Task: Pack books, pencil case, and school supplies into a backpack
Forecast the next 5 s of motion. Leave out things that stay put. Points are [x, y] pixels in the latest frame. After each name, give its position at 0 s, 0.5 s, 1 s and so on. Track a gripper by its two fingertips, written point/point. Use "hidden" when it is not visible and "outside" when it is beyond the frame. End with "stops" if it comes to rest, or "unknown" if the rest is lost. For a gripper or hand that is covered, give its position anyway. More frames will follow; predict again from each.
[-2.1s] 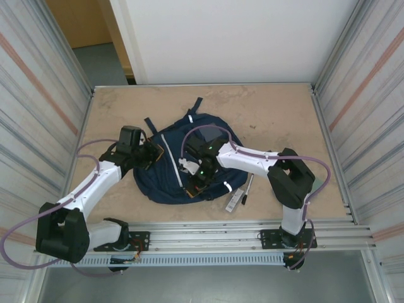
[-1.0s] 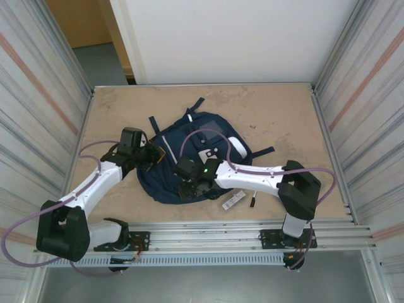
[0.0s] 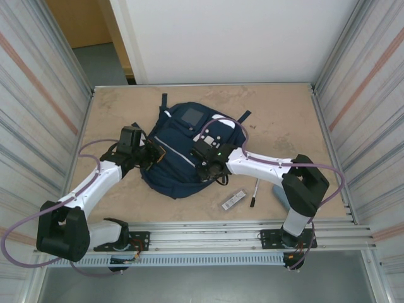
left gripper: [163, 155]/[161, 158] [162, 155]/[160, 158] [162, 155]/[159, 158] [162, 155]/[159, 158] [162, 155]/[159, 158] [162, 155]/[159, 158] [163, 150]/[161, 153] [164, 146]/[162, 150] [164, 146]/[162, 149] [164, 146]/[162, 149] [166, 149]/[163, 152]
right gripper: [202, 176]/[205, 178] [209, 168]/[213, 170] [212, 167]/[216, 170] [204, 172]/[208, 176] [205, 180]/[209, 183] [206, 174]/[210, 178] [204, 177]/[207, 181] [204, 177]/[207, 180] [196, 182]/[200, 186] [189, 185]/[192, 189] [188, 177]/[190, 181]

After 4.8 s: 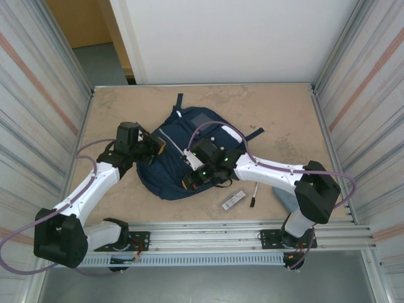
navy backpack: [190, 153] [183, 147] [179, 143] [182, 146] [186, 146] stops
left gripper: [164, 146]/[162, 149] [168, 153]/[166, 157] [172, 160]/[169, 164] [171, 164]/[169, 168] [172, 162]/[169, 166] [175, 165]/[169, 171] [178, 169]/[170, 176] [181, 172]/[171, 181] [183, 174]/[175, 181] [186, 177]/[178, 182] [187, 179]/[182, 183]
right gripper: [184, 184]/[186, 187] [195, 168]/[197, 171] [203, 157]/[204, 160] [196, 166]/[198, 170] [189, 172]/[191, 175] [191, 170]/[194, 174] [193, 169]/[196, 173] [195, 169]/[198, 172] [197, 169]/[200, 172] stops

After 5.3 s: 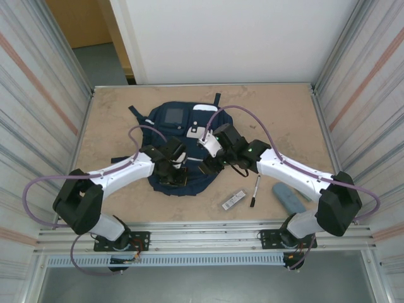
navy backpack: [186, 146] [186, 146] [186, 148] [189, 147] [196, 148] [196, 148] [193, 158] [193, 157] [194, 157] [194, 157] [189, 148]
left gripper: [186, 179]/[183, 182] [182, 171]/[182, 174] [183, 170]/[182, 173] [167, 165]/[167, 168] [182, 168]/[182, 171] [173, 165]/[173, 168] [155, 159]/[153, 162] [175, 165]/[170, 172] [192, 172]/[185, 181] [197, 179]/[191, 184] [186, 163]/[183, 166]
right gripper: [201, 169]/[204, 172] [198, 173]/[201, 176] [190, 170]/[192, 172] [202, 165]/[205, 168] [196, 174]/[199, 177] [195, 169]/[198, 172] [198, 169]/[200, 172] [221, 148]/[222, 155] [243, 134]/[245, 145] [260, 152]/[271, 164] [263, 161]/[279, 174]

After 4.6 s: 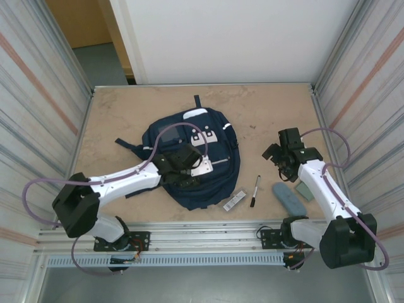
navy backpack: [194, 157] [187, 146] [186, 143] [186, 143] [186, 145] [186, 146] [188, 147] [189, 148] stops
blue-grey oblong case: [289, 199] [289, 199] [289, 199] [290, 200] [275, 182] [270, 177] [270, 176] [266, 173] [245, 169] [225, 164] [205, 158]
left gripper: [198, 181]/[193, 185] [183, 158]/[180, 162] [180, 149]/[178, 153] [180, 148]/[177, 151] [180, 150]/[177, 153] [181, 150]/[179, 153] [183, 152]/[181, 155] [184, 152]/[182, 155] [184, 147]/[182, 151] [187, 142]/[185, 146] [189, 136]/[188, 140]
right gripper: [264, 156]/[276, 167] [263, 162]/[279, 175] [274, 172]/[294, 193] [258, 173]/[280, 193] [244, 158]/[266, 177] [247, 151]/[273, 172] [262, 165]/[281, 188] [256, 166]/[271, 184] [236, 164]/[252, 179] [216, 160]/[231, 174] [196, 157]/[210, 170]

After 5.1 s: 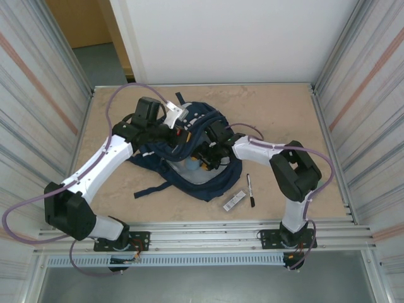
navy backpack: [189, 151] [185, 146] stops
green wallet: [309, 187] [309, 187] [309, 187] [309, 187] [309, 187] [309, 187] [309, 187] [309, 187] [296, 182] [280, 176] [262, 175]
left gripper: [190, 135]/[188, 139] [187, 132]/[185, 136] [184, 136]/[183, 140] [184, 138]/[182, 142] [185, 141]/[183, 145] [186, 143]/[185, 147] [188, 145]/[187, 149] stops
right gripper: [193, 157]/[206, 169] [186, 145]/[194, 156] [194, 142]/[203, 156] [248, 145]/[267, 166] [284, 162]/[305, 188] [281, 166]/[301, 190] [271, 167]/[288, 185] [304, 167]/[315, 193] [293, 171]/[304, 191] [276, 169]/[291, 185] [264, 161]/[288, 181]

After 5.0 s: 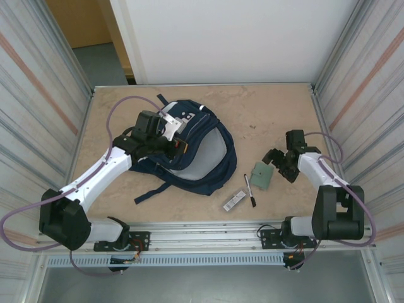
green wallet: [262, 175] [262, 175] [250, 174] [228, 167] [205, 155] [200, 157] [197, 158] hidden hidden hidden hidden
left gripper: [187, 146]/[186, 150] [187, 147]/[186, 151] [187, 146]/[186, 150] [187, 145]/[186, 149] [186, 143]/[185, 148] [184, 142]/[182, 146] [184, 142]/[182, 146] [184, 140]/[182, 145] [179, 145]/[178, 149] [172, 152]/[169, 159] [165, 160]/[160, 169]
right gripper: [264, 161]/[288, 181] [253, 167]/[279, 179] [239, 166]/[263, 176] [221, 157]/[240, 170] [204, 144]/[221, 160] [205, 149]/[221, 164] [199, 153]/[213, 165] [192, 146]/[202, 157] [212, 145]/[223, 159] [210, 149]/[217, 161] [208, 153]/[211, 163]

